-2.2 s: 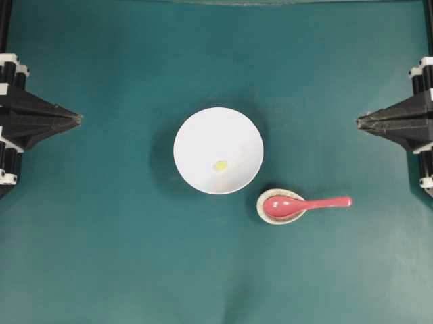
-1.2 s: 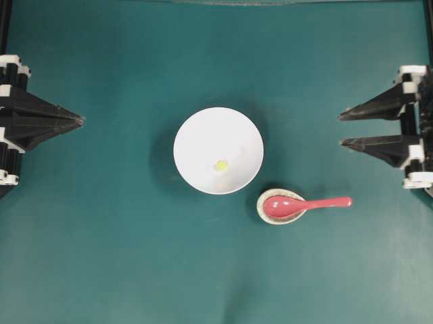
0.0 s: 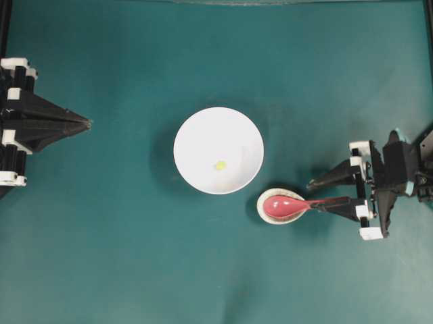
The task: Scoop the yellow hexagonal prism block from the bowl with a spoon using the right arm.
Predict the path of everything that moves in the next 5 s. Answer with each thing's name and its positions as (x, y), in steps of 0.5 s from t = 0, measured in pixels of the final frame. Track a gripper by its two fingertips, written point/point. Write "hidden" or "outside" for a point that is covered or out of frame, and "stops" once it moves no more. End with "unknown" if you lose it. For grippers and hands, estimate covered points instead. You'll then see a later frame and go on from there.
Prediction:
red spoon: (303, 205) (303, 205) (303, 205) (303, 205) (303, 205) (300, 200) (295, 190) (276, 151) (262, 143) (255, 144) (253, 145)
left gripper: (91, 122)/(91, 127) (92, 122)/(91, 127) (93, 122)/(92, 127) (93, 122)/(92, 127) (93, 122)/(92, 127) (94, 120)/(92, 125) (94, 117)/(93, 121) (95, 109)/(93, 114) stops
right gripper: (307, 186)/(311, 206) (308, 190)/(310, 207) (309, 193)/(310, 208) (310, 196)/(310, 209) (310, 197)/(311, 210) (308, 191)/(309, 204) (305, 181)/(306, 194) (291, 142)/(289, 155) (274, 135)/(272, 145) (263, 136)/(262, 144) (260, 137)/(258, 146)

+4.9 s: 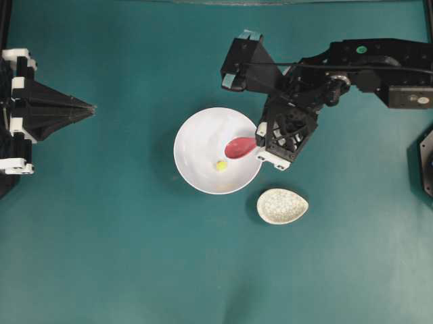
red spoon: (254, 143) (252, 152) (248, 158) (236, 156) (223, 150) (219, 143) (232, 143) (245, 146) (263, 161) (302, 189) (302, 195)
yellow hexagonal block: (221, 165) (221, 165) (214, 159) (210, 156) hidden (208, 153) hidden (208, 153) stops
right gripper: (260, 136)/(258, 144) (258, 144)/(256, 153) (252, 151)/(251, 160) (241, 149)/(240, 158) (230, 143)/(227, 151) (224, 136)/(222, 144) (239, 136)/(237, 145) (251, 139)/(249, 148) (270, 154)/(268, 164) (311, 182)/(309, 192) (311, 185)/(309, 198)

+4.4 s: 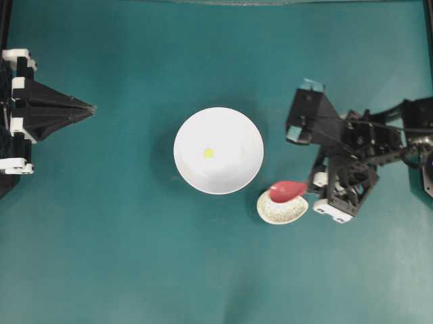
red spoon: (302, 188) (302, 193) (302, 199) (302, 204) stops
right gripper: (311, 181)/(309, 190) (311, 184)/(309, 196) (311, 187)/(309, 202) (312, 190)/(309, 209) (308, 184)/(307, 202) (305, 182)/(308, 202) (310, 185)/(314, 204) (311, 192)/(314, 212) (311, 192)/(312, 211) (309, 194)/(311, 214) (309, 196)/(310, 213)

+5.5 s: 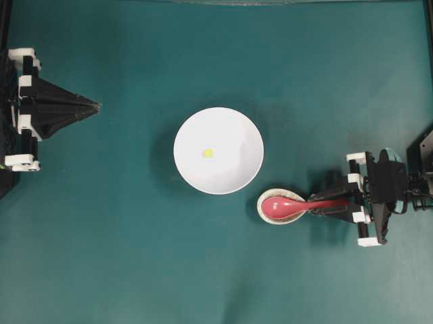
red spoon: (300, 207) (299, 209) (289, 192) (277, 172) (266, 151) (252, 146) (247, 148) (237, 146) (226, 144) (221, 143) (222, 139)
yellow hexagonal block: (208, 153) (208, 153) (208, 153) (208, 153) (208, 153) (208, 153) (208, 153) (202, 152) (192, 150) (189, 148) (191, 142)
right gripper: (307, 199)/(309, 211) (307, 200)/(307, 214) (297, 183)/(297, 197) (284, 163)/(284, 175) (272, 143)/(271, 154) (257, 137)/(255, 148) (252, 140)/(250, 151) (240, 138)/(238, 149) (228, 136)/(226, 147) (223, 135)/(221, 147) (227, 131)/(225, 143)

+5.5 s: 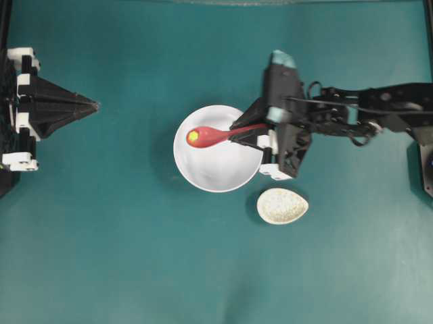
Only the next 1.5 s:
red spoon: (223, 134) (235, 125) (241, 123) (241, 123)
yellow hexagonal block: (194, 136) (205, 124) (213, 122) (213, 122)
right gripper: (230, 128)/(229, 139) (244, 119)/(244, 132) (250, 117)/(250, 130) (250, 117)/(250, 130)

